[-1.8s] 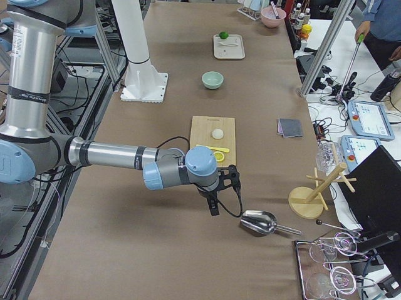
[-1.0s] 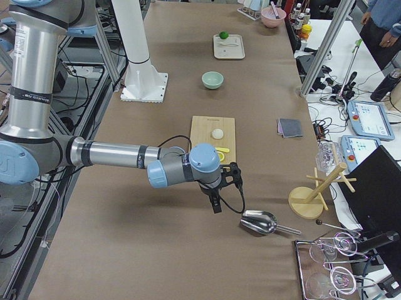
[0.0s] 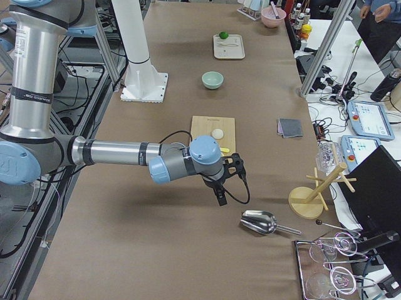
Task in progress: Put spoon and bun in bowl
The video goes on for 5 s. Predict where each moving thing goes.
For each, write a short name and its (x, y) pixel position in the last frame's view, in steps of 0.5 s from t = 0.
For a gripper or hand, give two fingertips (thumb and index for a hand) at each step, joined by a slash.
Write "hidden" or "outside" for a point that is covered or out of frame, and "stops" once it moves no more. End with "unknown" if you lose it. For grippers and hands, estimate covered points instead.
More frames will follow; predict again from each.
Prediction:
white spoon: (228, 44) (228, 44) (228, 44) (228, 44) (228, 44) (228, 44) (228, 44) (228, 44) (227, 49) (223, 60) (220, 71)
hand on the left: (365, 16)/(362, 18) (370, 25)/(366, 25) (369, 32)/(370, 35) (369, 36)/(372, 39) outside outside outside outside outside outside outside
hand on the right: (374, 14)/(376, 21) (392, 44)/(394, 48) outside outside outside outside outside outside outside outside outside
robot's left gripper: outside/(211, 0) outside outside (224, 9)/(223, 13) (229, 27)/(228, 32) (233, 39)/(232, 43) (232, 41)/(231, 44) (232, 42)/(232, 43) (235, 48)/(235, 49) (232, 63)/(232, 63) (225, 71)/(225, 72)
robot's right gripper: (216, 180)/(222, 200) (211, 172)/(217, 193) (213, 165)/(220, 185) (223, 144)/(227, 162) (225, 126)/(226, 141) (222, 121)/(223, 136) (222, 118)/(223, 133) (222, 117)/(224, 132) (223, 115)/(225, 129) (222, 117)/(224, 130) (221, 119)/(223, 132)

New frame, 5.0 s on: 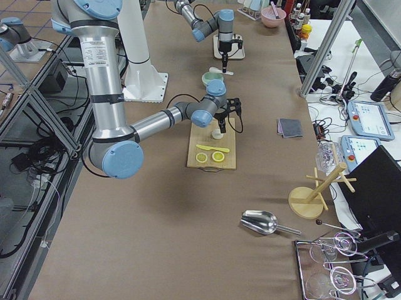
white bun: (217, 134) (217, 133) (216, 132) (215, 119) (212, 93) hidden hidden hidden hidden (209, 81) (209, 81)
white spoon: (220, 71) (220, 74) (220, 78) stops
robot's left gripper: (225, 71)/(225, 72) (224, 72)/(224, 74) (224, 70)/(224, 74) (227, 64)/(228, 68) (232, 35)/(231, 37) (233, 21)/(231, 24) (234, 18)/(232, 21) (236, 1)/(232, 5) outside outside outside
robot's right gripper: (221, 119)/(223, 132) (221, 123)/(223, 135) (219, 129)/(219, 133) (220, 123)/(221, 124) (220, 94)/(220, 95) (211, 72)/(211, 73) (213, 68)/(211, 77) (220, 87)/(220, 99) (229, 121)/(233, 135) (224, 156)/(229, 173) (223, 168)/(228, 187)

